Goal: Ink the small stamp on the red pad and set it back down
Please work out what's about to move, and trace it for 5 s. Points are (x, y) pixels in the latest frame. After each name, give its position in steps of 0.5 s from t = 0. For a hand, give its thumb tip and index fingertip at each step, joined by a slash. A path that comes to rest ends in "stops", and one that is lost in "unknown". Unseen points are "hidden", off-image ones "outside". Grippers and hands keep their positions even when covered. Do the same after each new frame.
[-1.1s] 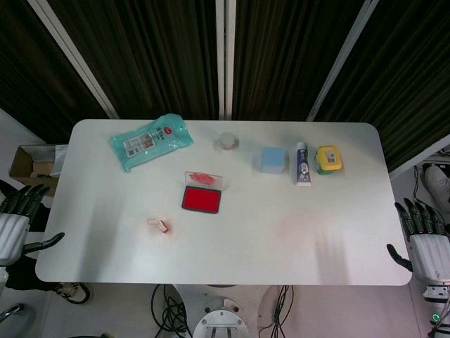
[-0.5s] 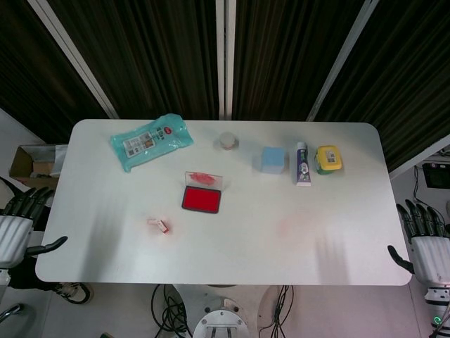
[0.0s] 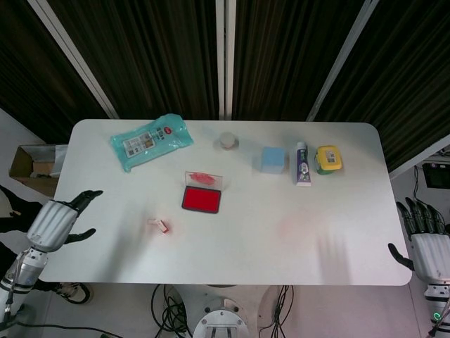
small white and red stamp: (162, 226) (162, 226) (162, 226) (162, 226) (162, 226) (162, 227) (164, 224) (177, 208) (209, 199) (203, 196) (204, 198)
left robot hand: (94, 230)/(101, 192) (135, 232)/(154, 203) (150, 236)/(169, 213) (155, 233)/(170, 216) (159, 230)/(168, 220) (161, 230)/(167, 222) (164, 228)/(167, 220) (178, 211)/(180, 203) (211, 203)/(213, 194) (205, 201)/(206, 192) (205, 202)/(207, 194)
right robot hand: (390, 244)/(398, 203) (397, 245)/(407, 203) (398, 246)/(408, 204) (396, 245)/(407, 204) (396, 246)/(406, 205) (397, 246)/(406, 205) (396, 246)/(406, 205) (396, 247)/(405, 205) (400, 248)/(411, 206) stops
human hand: outside outside outside outside outside outside outside outside (3, 209)/(8, 201) (2, 213)/(6, 215) outside

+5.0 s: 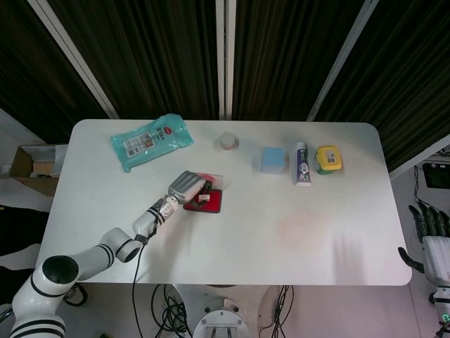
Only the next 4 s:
small white and red stamp: (204, 198) (186, 196) (156, 220) (154, 221) stops
left robot hand: (205, 202)/(207, 194) (186, 201)/(188, 192) (157, 223)/(159, 215) (155, 225)/(157, 217) (155, 225)/(157, 218) (154, 224)/(159, 216) (152, 225)/(159, 214) (139, 227)/(146, 201) (124, 225)/(124, 186)
right robot hand: (400, 249)/(411, 206) (395, 246)/(404, 204) (394, 247)/(403, 205) (394, 249)/(402, 206) (393, 250)/(400, 208) (393, 250)/(399, 208) (394, 250)/(400, 208) (397, 249)/(404, 207) (399, 249)/(408, 207)
human hand: outside (1, 215)/(6, 213) (6, 227)/(11, 223) (6, 225)/(11, 219) (15, 204)/(20, 201) (28, 163)/(34, 157) (30, 180)/(37, 172) (21, 209)/(28, 199) (15, 219)/(21, 209)

